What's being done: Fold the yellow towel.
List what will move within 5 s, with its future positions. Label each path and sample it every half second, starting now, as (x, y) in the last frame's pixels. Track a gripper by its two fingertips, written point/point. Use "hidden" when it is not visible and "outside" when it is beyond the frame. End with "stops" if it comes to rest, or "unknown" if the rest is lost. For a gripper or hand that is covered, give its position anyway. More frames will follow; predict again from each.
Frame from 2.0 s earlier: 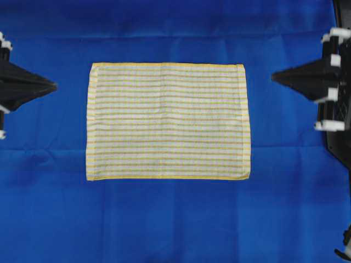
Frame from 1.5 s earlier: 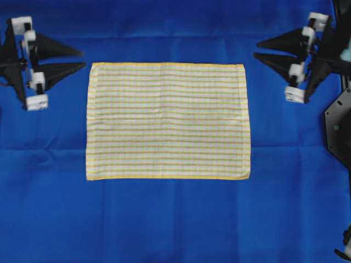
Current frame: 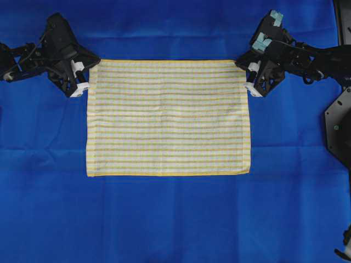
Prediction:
yellow striped towel: (168, 118) (168, 116) (169, 115) (169, 117) (169, 131) (168, 140) stops
robot's left gripper: (95, 60)/(96, 63) (96, 51)/(97, 54) (95, 49)/(96, 51) (96, 72)/(96, 75) (92, 111)/(92, 114) (90, 137)/(90, 140) (90, 138)/(90, 142) (93, 125)/(90, 155) (94, 94)/(97, 121) (92, 95)/(96, 119) (92, 109)/(92, 113)
robot's right gripper: (239, 63)/(242, 59) (240, 55)/(243, 51) (241, 54)/(244, 50) (247, 70)/(250, 66) (247, 112)/(249, 107) (249, 136)/(250, 131) (246, 143)/(247, 137) (243, 153)/(246, 124) (240, 122)/(249, 98) (239, 123)/(249, 101) (243, 115)/(245, 111)

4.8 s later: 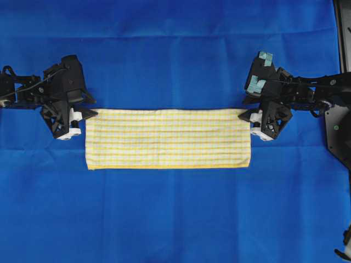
yellow striped towel: (168, 139) (168, 137) (169, 126) (173, 113) (178, 103) (183, 93) (195, 91) (210, 93) (225, 96) (219, 99) (192, 105)
robot's left gripper: (91, 102)/(94, 115) (93, 110)/(93, 114) (95, 103)/(95, 107) (81, 93)/(81, 98) (86, 104)/(86, 108) (118, 141)/(117, 145) (179, 159)/(178, 164) (215, 170)/(214, 175) (249, 158)/(248, 163) (232, 168)/(232, 172) (186, 180)/(186, 185)
robot's right gripper: (240, 120)/(248, 103) (243, 115)/(244, 110) (245, 105)/(247, 101) (256, 97)/(258, 92) (253, 80)/(255, 75) (234, 39)/(237, 35) (204, 13)/(207, 9) (200, 9)/(203, 5) (223, 15)/(226, 10) (209, 17)/(213, 12) (169, 19)/(171, 15)

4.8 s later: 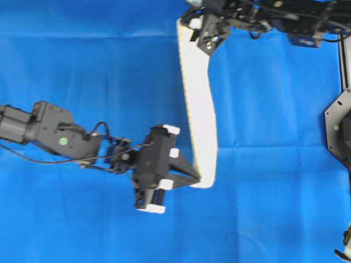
yellow striped towel: (200, 104) (178, 107) (174, 104) (165, 104) (162, 104) (162, 104) (162, 104) (162, 104) (163, 103) (163, 101) (163, 98)
robot's left gripper: (203, 177)/(203, 182) (174, 183)/(173, 187) (171, 181)/(169, 190) (159, 169)/(154, 190) (145, 111)/(143, 132) (126, 72)/(129, 96) (127, 64)/(131, 90) (134, 24)/(146, 53) (131, 13)/(146, 37) (136, 23)/(141, 30) (138, 25)/(140, 28)
robot's right gripper: (181, 20)/(184, 15) (162, 22)/(165, 17) (162, 22)/(165, 17) (158, 30)/(173, 6) (183, 43)/(196, 15) (206, 70)/(216, 39) (198, 65)/(208, 35) (188, 34)/(203, 10) (183, 35)/(198, 15) (188, 31)/(191, 27) (188, 29)/(191, 26)

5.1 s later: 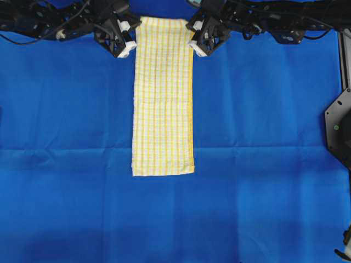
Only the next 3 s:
yellow striped towel: (163, 97) (164, 94) (164, 108) (163, 121) (163, 126) (163, 130) (163, 133)
robot's left gripper: (139, 20)/(140, 23) (137, 16)/(139, 19) (136, 48)/(138, 52) (132, 116)/(133, 120) (135, 157)/(135, 161) (133, 158)/(133, 162) (134, 148)/(132, 172)
robot's right gripper: (187, 25)/(190, 22) (187, 19)/(190, 16) (188, 53)/(191, 49) (190, 111)/(192, 106) (190, 147)/(191, 141) (187, 154)/(188, 149) (183, 166)/(186, 141)

